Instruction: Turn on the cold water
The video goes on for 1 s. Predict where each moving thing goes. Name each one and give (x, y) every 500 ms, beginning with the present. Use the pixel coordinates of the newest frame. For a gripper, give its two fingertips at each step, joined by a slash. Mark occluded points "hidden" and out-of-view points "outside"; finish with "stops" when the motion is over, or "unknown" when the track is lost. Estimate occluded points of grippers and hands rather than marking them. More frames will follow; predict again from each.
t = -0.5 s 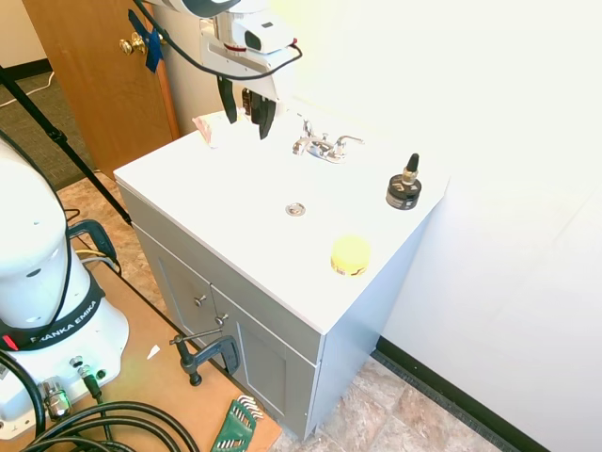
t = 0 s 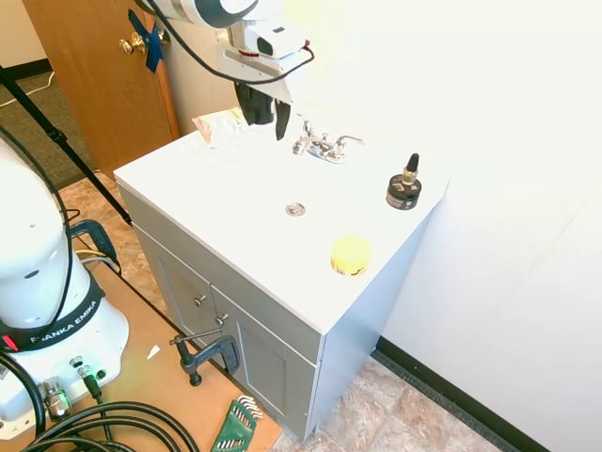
gripper: (279, 133)/(252, 118) (345, 131)/(323, 120) (376, 136)/(355, 126)

